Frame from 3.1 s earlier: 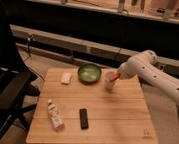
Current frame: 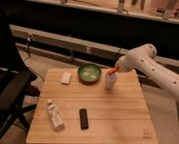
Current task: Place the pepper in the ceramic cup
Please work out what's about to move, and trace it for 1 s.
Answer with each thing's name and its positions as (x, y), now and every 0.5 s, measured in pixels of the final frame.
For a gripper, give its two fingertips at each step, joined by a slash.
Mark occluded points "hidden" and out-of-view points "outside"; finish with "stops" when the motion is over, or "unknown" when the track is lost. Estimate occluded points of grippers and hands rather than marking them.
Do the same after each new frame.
robot's right gripper: (118, 71)/(117, 67) (118, 70)/(116, 67) (119, 75)/(114, 62)

